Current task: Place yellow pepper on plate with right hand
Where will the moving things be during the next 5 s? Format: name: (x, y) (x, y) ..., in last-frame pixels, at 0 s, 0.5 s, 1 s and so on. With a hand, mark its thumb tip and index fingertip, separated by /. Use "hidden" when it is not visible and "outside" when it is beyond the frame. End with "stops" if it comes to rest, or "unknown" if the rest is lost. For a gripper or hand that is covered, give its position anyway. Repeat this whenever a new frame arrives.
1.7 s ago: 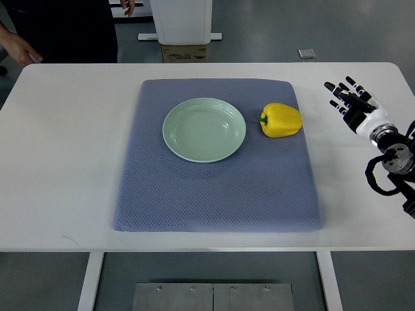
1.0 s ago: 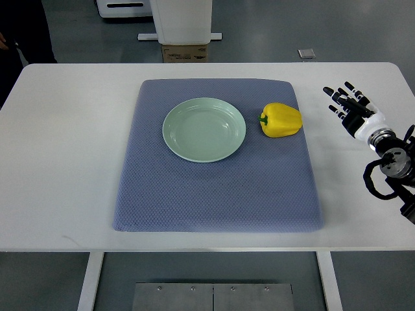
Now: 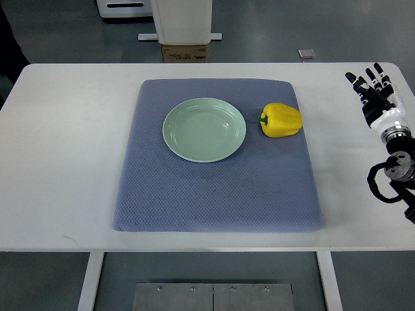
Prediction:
black and white robot hand: (347, 75)/(375, 64) (351, 70)/(380, 55) (356, 65)/(384, 46) (358, 62)/(385, 36) (352, 67)/(375, 31) (325, 100)/(335, 54) (312, 116)/(308, 66) (300, 130)/(289, 81) (289, 132)/(276, 90) (284, 132)/(271, 94) (280, 132)/(267, 96)

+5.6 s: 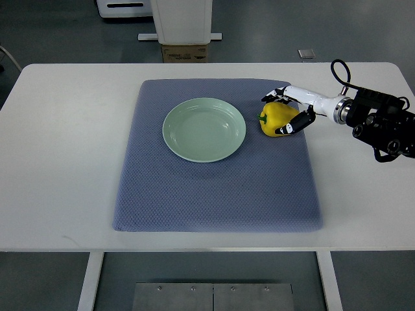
yellow bell pepper: (280, 119) (280, 119) (280, 119) (279, 120) (279, 119) (277, 113) (263, 106) (242, 109) (234, 112) (232, 109) (231, 104)
black and white robot hand: (276, 132)/(262, 100) (275, 134)/(261, 101) (273, 134)/(260, 104) (271, 133)/(260, 105) (270, 132)/(261, 104) (267, 125)/(259, 98) (254, 119)/(245, 91) (232, 122)/(223, 94) (224, 126)/(214, 98) (222, 122)/(212, 94) (220, 117)/(212, 89)

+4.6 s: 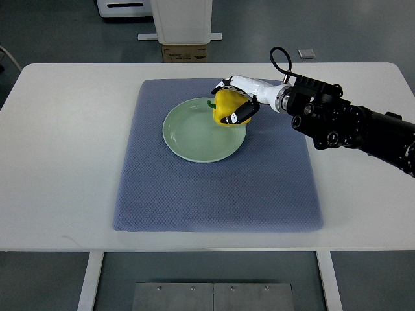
yellow bell pepper: (231, 108) (230, 103) (229, 102) (223, 95) (210, 96) (198, 99) (191, 110) (183, 121) (185, 127) (188, 132) (190, 135)
black and white robot hand: (222, 121)/(212, 93) (219, 116)/(211, 87) (218, 115)/(210, 87) (212, 108)/(204, 80) (199, 109)/(190, 80) (188, 112)/(178, 82) (181, 123)/(170, 93) (173, 135)/(161, 105) (176, 140)/(164, 111) (178, 145)/(167, 116) (181, 147)/(171, 118)

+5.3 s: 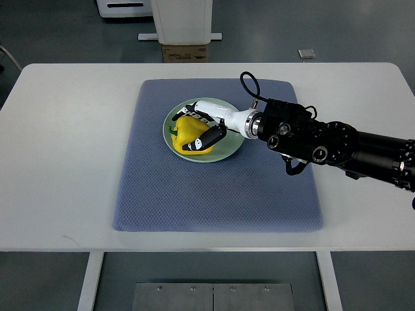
black and white robot hand: (183, 148)/(172, 119) (184, 149)/(174, 121) (185, 148)/(175, 120) (185, 149)/(175, 121) (186, 148)/(176, 119) (188, 147)/(178, 115) (189, 149)/(178, 109) (188, 148)/(177, 101) (186, 146)/(175, 92) (174, 120)/(171, 63) (175, 101)/(181, 46)

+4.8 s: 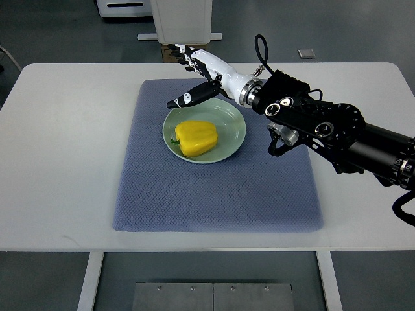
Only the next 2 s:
black and white robot hand: (167, 106)/(169, 46) (186, 96)/(196, 47) (240, 66)/(258, 36) (279, 71)/(298, 51) (318, 77)/(336, 66)

